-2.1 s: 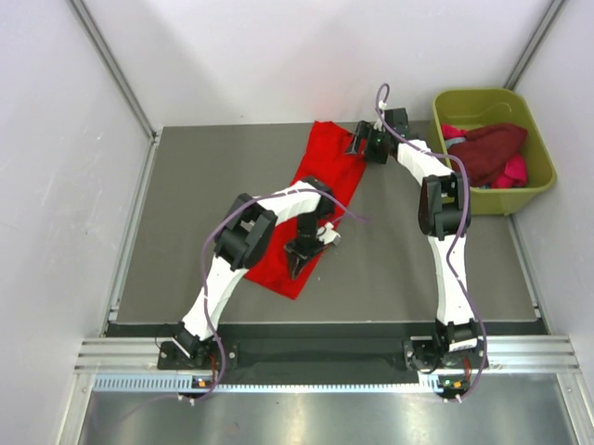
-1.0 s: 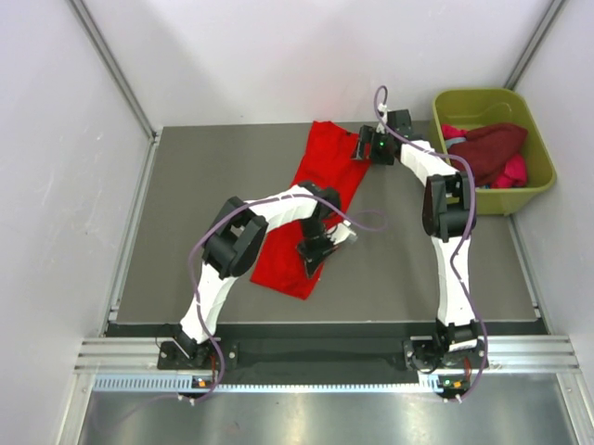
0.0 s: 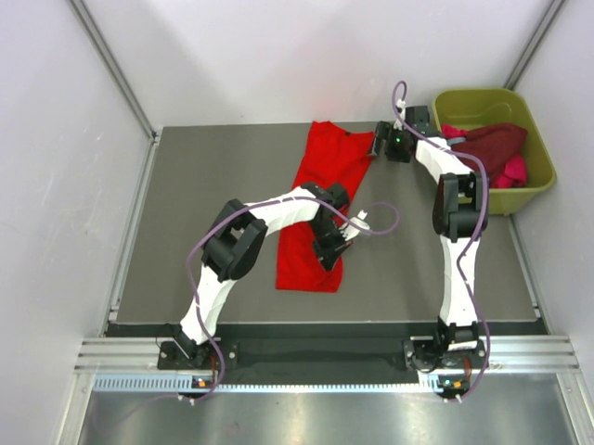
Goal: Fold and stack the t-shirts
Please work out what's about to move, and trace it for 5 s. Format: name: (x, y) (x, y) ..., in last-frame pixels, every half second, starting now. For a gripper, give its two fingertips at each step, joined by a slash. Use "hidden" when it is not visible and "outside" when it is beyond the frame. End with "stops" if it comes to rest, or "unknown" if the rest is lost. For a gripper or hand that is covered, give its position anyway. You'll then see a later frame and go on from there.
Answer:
robot's left gripper: (330, 274)/(330, 274) (334, 275)/(334, 275) (335, 292)/(335, 292) (341, 294)/(341, 295) (335, 220)/(342, 234) (270, 211)/(282, 211) (271, 253)/(282, 248) (269, 267)/(280, 261) (270, 266)/(281, 260) (278, 271)/(288, 266) (291, 277)/(303, 272)
robot's right gripper: (367, 155)/(387, 159) (354, 149)/(369, 154) (360, 148)/(360, 148) (350, 138)/(361, 142) (360, 143)/(381, 151) (355, 227)/(371, 242) (340, 264)/(354, 276) (328, 270)/(340, 281) (330, 278)/(330, 278) (359, 276)/(359, 277) (356, 269)/(371, 278)

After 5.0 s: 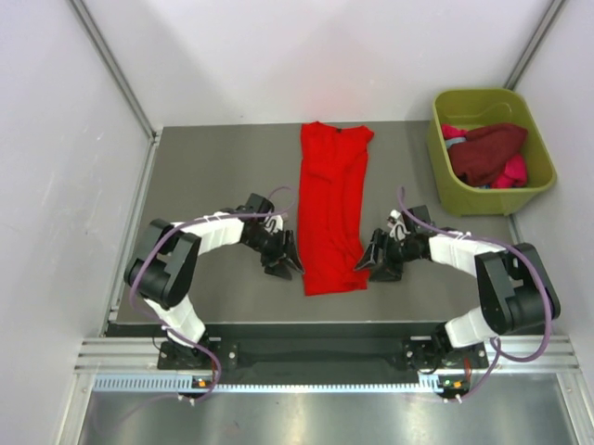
red t-shirt: (333, 208) (334, 208) (331, 208) (328, 209) (328, 210) (328, 210) (328, 210) (330, 206) (332, 200) (333, 192) (332, 183)
robot's left gripper: (292, 278)/(304, 272) (311, 285)/(318, 281) (306, 282)/(306, 282) (298, 281)/(298, 281) (298, 281)/(298, 281) (298, 281)/(298, 281) (298, 282)/(298, 282) (296, 278)/(296, 278) (299, 265)/(299, 265) (304, 258)/(304, 258) (311, 207)/(311, 207)
robot's right gripper: (356, 269)/(371, 278) (355, 271)/(367, 279) (345, 276)/(358, 284) (350, 283)/(360, 289) (353, 288)/(363, 293) (343, 290)/(352, 295) (341, 291)/(347, 294) (365, 285)/(365, 285) (369, 278)/(369, 278) (364, 251)/(364, 251) (356, 209)/(357, 209)

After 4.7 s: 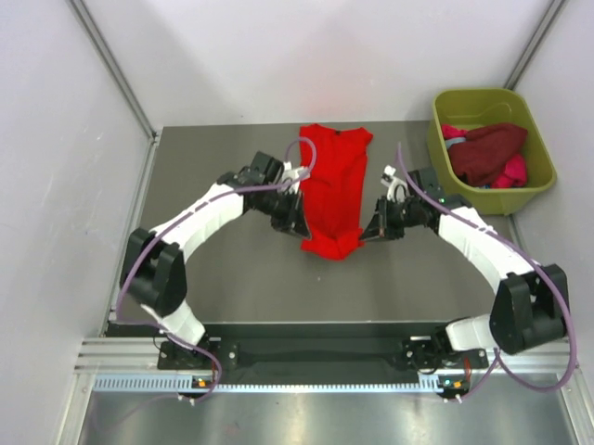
red t-shirt: (333, 190) (331, 180) (330, 174) stops
robot's left gripper: (310, 238)/(310, 238) (308, 200)/(308, 200) (307, 183)/(308, 182) (306, 180)/(306, 180) (299, 173)/(313, 170) (294, 179)/(304, 177) (296, 209)/(305, 206) (297, 212)/(307, 209) (296, 213)/(310, 209) (298, 186)/(311, 183) (307, 185)/(318, 180)
robot's right gripper: (362, 239)/(362, 239) (355, 197)/(355, 197) (350, 182)/(350, 182) (351, 182)/(351, 183) (351, 175)/(363, 177) (330, 171)/(342, 172) (319, 190)/(331, 191) (317, 176)/(330, 178) (344, 145)/(358, 146) (334, 156)/(348, 157) (329, 196)/(341, 198)

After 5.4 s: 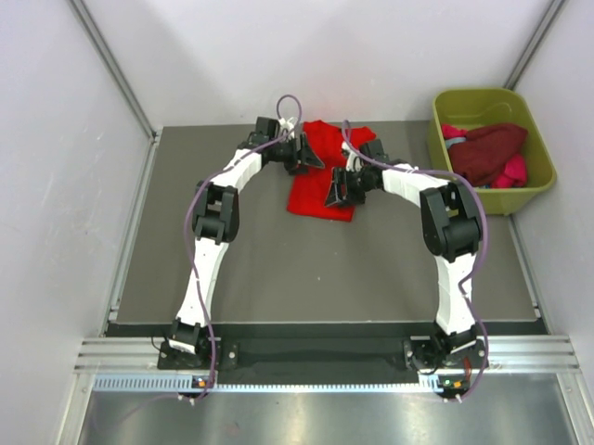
red t-shirt: (329, 172) (329, 172) (329, 172) (329, 172) (329, 172) (329, 172) (332, 177) (337, 190) (331, 185) stops
robot's left gripper: (314, 172)/(323, 166) (302, 145)/(314, 141) (279, 177)/(295, 171) (282, 203)/(296, 194) (287, 213)/(299, 201) (296, 212)/(298, 210) (301, 217)/(301, 217) (328, 226)/(328, 226) (309, 187)/(309, 187) (306, 183)/(306, 183) (306, 169)/(306, 169)
robot's right gripper: (326, 206)/(338, 207) (326, 206)/(339, 206) (358, 198)/(371, 204) (349, 215)/(361, 223) (339, 214)/(349, 222) (344, 219)/(346, 221) (356, 217)/(356, 217) (371, 222)/(372, 222) (371, 190)/(371, 190) (359, 168)/(359, 168) (354, 160)/(354, 161)

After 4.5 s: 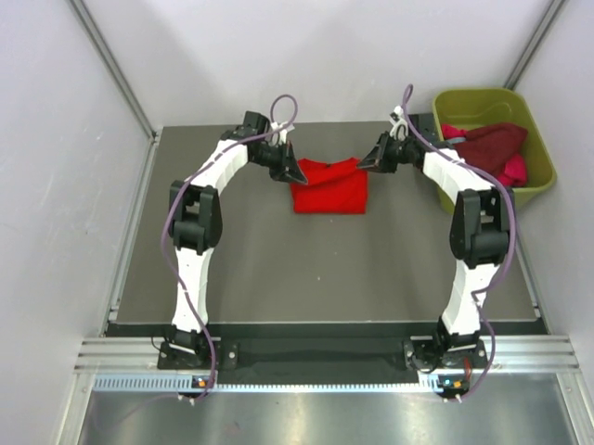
red t-shirt: (329, 187) (328, 184) (327, 181) (327, 181) (327, 181) (329, 179) (324, 179) (261, 174) (220, 179) (179, 176) (174, 170)
robot's left gripper: (306, 182)/(306, 182) (306, 171)/(306, 171) (293, 157)/(304, 153) (277, 169)/(289, 162) (285, 173)/(295, 166) (308, 174)/(316, 170) (304, 174)/(305, 174) (232, 171)/(232, 171) (195, 180)/(195, 180) (156, 171)/(156, 171) (157, 162)/(157, 162)
robot's right gripper: (359, 167)/(359, 168) (354, 160)/(354, 161) (344, 154)/(354, 159) (343, 146)/(354, 150) (336, 166)/(347, 170) (335, 166)/(346, 170) (337, 163)/(348, 167) (360, 146)/(373, 150) (360, 156)/(373, 159) stops

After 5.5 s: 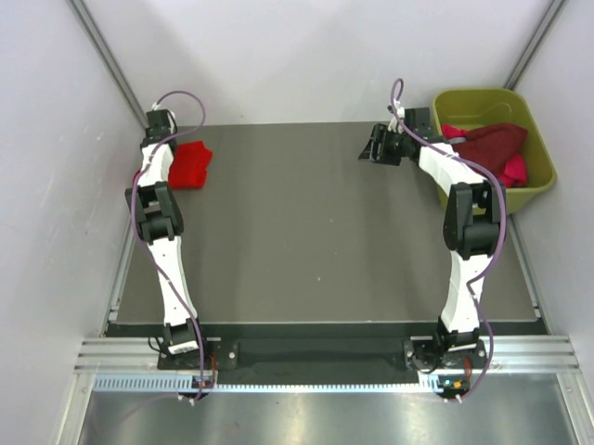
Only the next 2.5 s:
robot's left gripper: (152, 159)/(153, 159) (148, 158)/(149, 158) (145, 157)/(145, 157) (137, 155)/(151, 157) (162, 139)/(183, 141) (236, 164)/(259, 164)
robot's right gripper: (359, 159)/(373, 161) (358, 159)/(372, 161) (357, 159)/(371, 162) (356, 162)/(369, 164) (357, 162)/(372, 164) (377, 127)/(408, 127)

